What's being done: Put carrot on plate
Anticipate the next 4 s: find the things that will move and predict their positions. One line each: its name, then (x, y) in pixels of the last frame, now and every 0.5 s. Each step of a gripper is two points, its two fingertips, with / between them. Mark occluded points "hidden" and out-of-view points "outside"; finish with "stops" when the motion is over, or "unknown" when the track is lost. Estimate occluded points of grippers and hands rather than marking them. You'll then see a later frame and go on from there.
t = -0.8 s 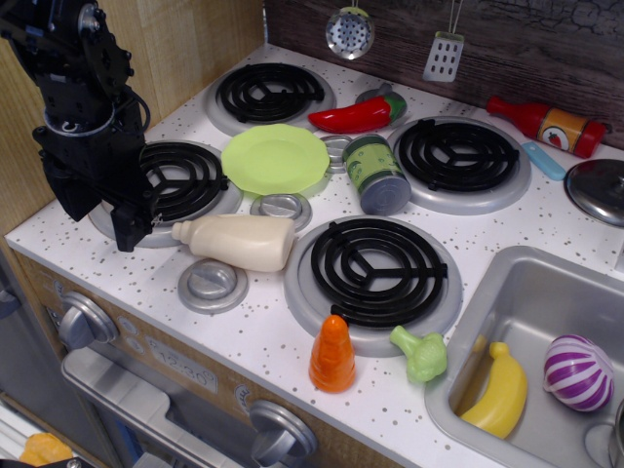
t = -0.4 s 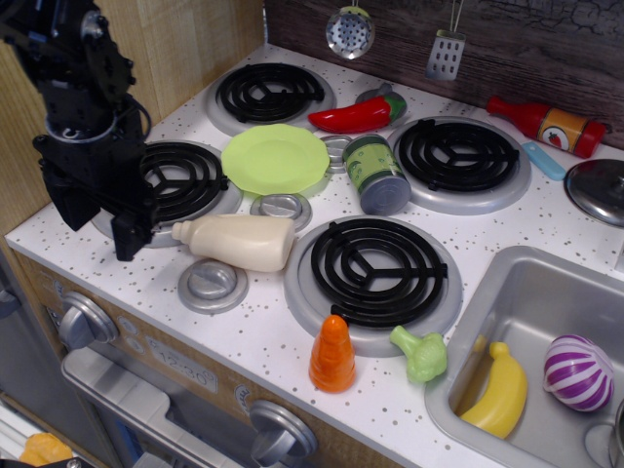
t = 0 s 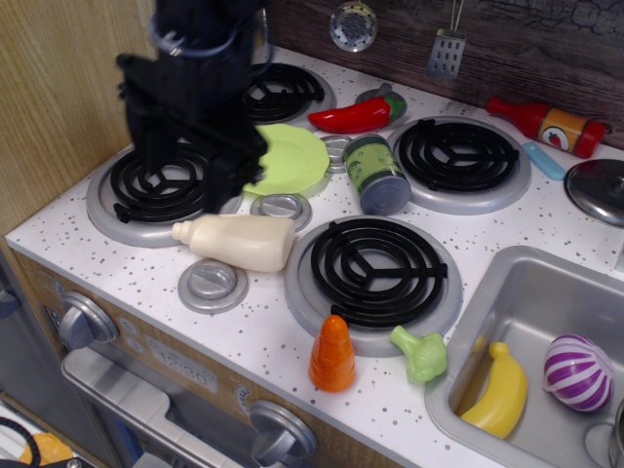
orange toy carrot: (332, 357) (332, 357) (332, 357) (332, 357) (339, 358) (314, 299) (290, 185) (281, 135) (284, 137)
black robot gripper: (150, 171)/(215, 210) (238, 232)/(306, 272) (298, 288)/(368, 328) (310, 329)/(378, 368) (313, 353)/(370, 384) (286, 294)/(339, 326) (266, 181)/(306, 211) (265, 127)/(293, 156) (268, 123)/(291, 156)

